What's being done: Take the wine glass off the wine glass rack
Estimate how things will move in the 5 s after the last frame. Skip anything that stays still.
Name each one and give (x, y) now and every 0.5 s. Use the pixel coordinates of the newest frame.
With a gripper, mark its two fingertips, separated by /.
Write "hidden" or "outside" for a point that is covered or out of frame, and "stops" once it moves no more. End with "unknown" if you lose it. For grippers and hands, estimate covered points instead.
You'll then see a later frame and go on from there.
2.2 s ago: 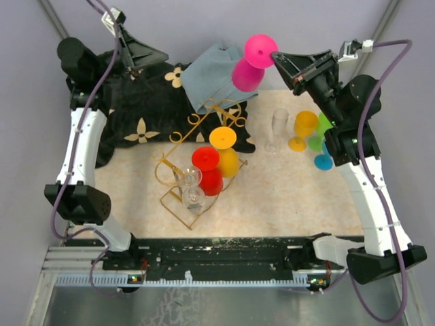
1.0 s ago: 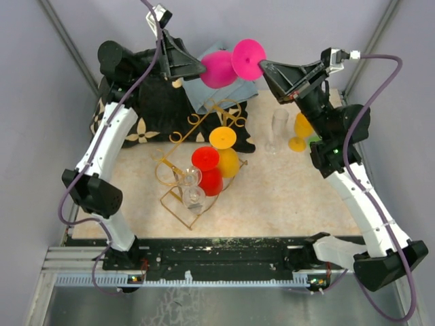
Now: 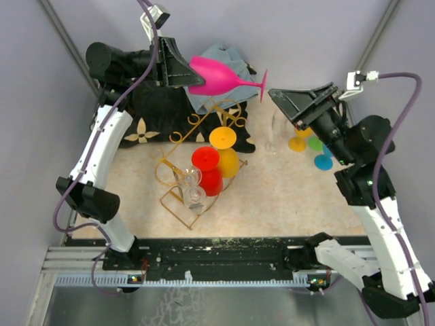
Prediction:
pink wine glass: (219, 77) (222, 77) (214, 63) (228, 75) (233, 81) (237, 85) (240, 89) (243, 91) (243, 92) (244, 90) (247, 87)
robot's left gripper: (204, 79)/(204, 79) (207, 80)/(207, 80) (201, 67)/(201, 67) (220, 89)/(220, 89) (226, 97)/(226, 97) (230, 100)/(230, 100) (234, 105)/(234, 105) (236, 108)/(236, 108) (238, 110)/(238, 110) (237, 108)/(237, 108) (238, 90)/(241, 113)
robot's right gripper: (271, 90)/(274, 95) (297, 88)/(313, 88) (280, 94)/(298, 94) (283, 91)/(304, 87) (276, 91)/(300, 79) (252, 105)/(274, 77) (246, 107)/(264, 76) (235, 113)/(248, 82) (235, 108)/(246, 81) (235, 104)/(246, 79) (237, 102)/(250, 79)

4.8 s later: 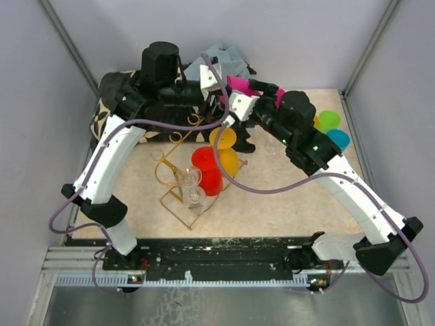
pink wine glass: (243, 90) (254, 80) (292, 73) (293, 92) (294, 111) (294, 129) (289, 133) (286, 136) (285, 140) (285, 143) (285, 144)
robot's left gripper: (238, 96)/(240, 114) (237, 82)/(241, 105) (235, 83)/(240, 103) (234, 83)/(239, 102) (232, 88)/(237, 105) (231, 94)/(236, 110) (231, 98)/(235, 114) (232, 107)/(236, 121) stops
robot's right gripper: (236, 104)/(248, 80) (247, 91)/(264, 70) (282, 80)/(309, 68) (289, 107)/(315, 102) (289, 122)/(314, 121) (284, 129)/(307, 129) (280, 134)/(301, 135) (277, 137)/(297, 140) (276, 141)/(295, 143) stops

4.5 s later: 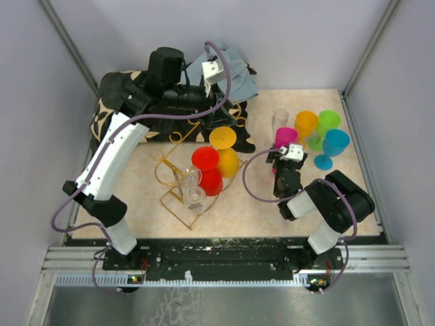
pink wine glass: (285, 143) (285, 144) (285, 145) (284, 147) (283, 150) stops
robot's left gripper: (233, 107)/(236, 121) (233, 107)/(237, 121) (233, 107)/(237, 122) (233, 107)/(237, 122) (233, 107)/(237, 122) (233, 101)/(238, 121) (167, 76)/(183, 89) (145, 94)/(155, 88) (151, 93)/(156, 85) stops
robot's right gripper: (276, 144)/(294, 146) (276, 143)/(295, 147) (274, 144)/(295, 148) (274, 144)/(296, 148) (275, 141)/(298, 146) (291, 128)/(316, 135) (302, 88)/(332, 97) (260, 113)/(274, 122) (237, 139)/(247, 149) (229, 137)/(237, 145) (230, 140)/(231, 141)

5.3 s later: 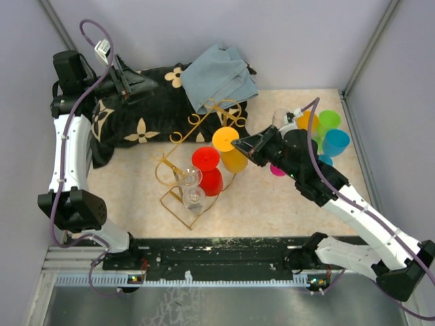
orange wine glass: (232, 154) (241, 155) (275, 128) (254, 93) (218, 55) (191, 45) (191, 48) (188, 51) (183, 53) (180, 58) (180, 66)
robot's left gripper: (153, 92)/(156, 84) (153, 91)/(156, 82) (157, 82)/(156, 72) (172, 70)/(168, 67) (172, 65)/(170, 59) (164, 55)/(157, 40) (163, 48)/(153, 38) (161, 44)/(148, 41) (163, 48)/(157, 48) (152, 50)/(152, 50) (152, 58)/(152, 58)
robot's right gripper: (234, 142)/(234, 142) (246, 143)/(246, 143) (288, 126)/(288, 126) (250, 91)/(250, 91) (237, 64)/(236, 64) (215, 62)/(215, 62) (225, 63)/(225, 63) (218, 67)/(218, 67) (221, 68)/(220, 68) (228, 72)/(228, 72) (231, 85)/(225, 85)

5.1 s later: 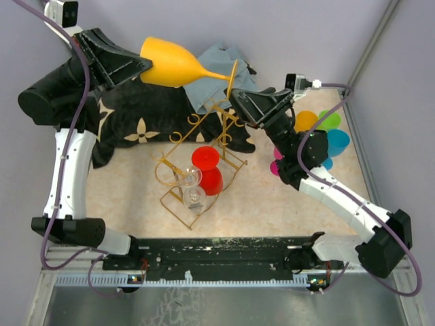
orange wine glass: (179, 67) (200, 73) (222, 80) (247, 90) (277, 132) (277, 151) (271, 154) (266, 157) (264, 159) (264, 158) (265, 164)
robot's left gripper: (151, 60)/(151, 60) (168, 70)/(168, 70) (209, 77)/(209, 77) (237, 92)/(237, 92) (270, 140)/(270, 140) (283, 168)/(283, 168) (278, 173)/(278, 173) (274, 174)/(274, 174) (271, 172)/(271, 172) (272, 171)/(272, 171) (274, 176)/(274, 176)
robot's right gripper: (233, 89)/(227, 88) (261, 105)/(260, 106) (312, 120)/(321, 129) (307, 130)/(321, 142) (322, 137)/(341, 152) (323, 147)/(346, 163) (330, 150)/(353, 166) (334, 152)/(356, 168) stops

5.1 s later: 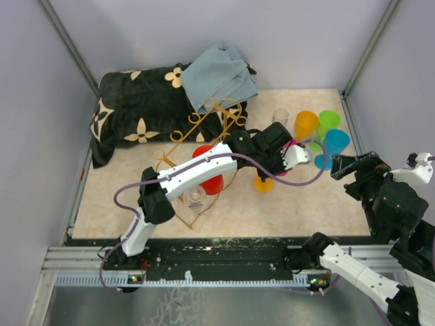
orange wine glass: (266, 166) (266, 170) (266, 173) stops
red wine glass: (210, 175) (210, 175) (210, 175) (210, 175) (210, 175) (210, 175) (210, 175) (210, 175) (211, 173) (216, 171) (220, 173)
robot's left gripper: (274, 177)/(274, 177) (272, 170)/(276, 188) (280, 150)/(285, 175) (226, 61)/(248, 87) (145, 85)/(169, 89) (153, 97)/(168, 91) (163, 98)/(173, 90) stops
robot's right gripper: (336, 154)/(358, 171) (336, 154)/(358, 171) (335, 152)/(357, 168) (272, 119)/(298, 130) (235, 147)/(250, 161) (224, 141)/(232, 151) (214, 154)/(220, 162) (211, 159)/(214, 163) (213, 161)/(214, 162) (220, 162)/(220, 163) (226, 166)/(226, 166)

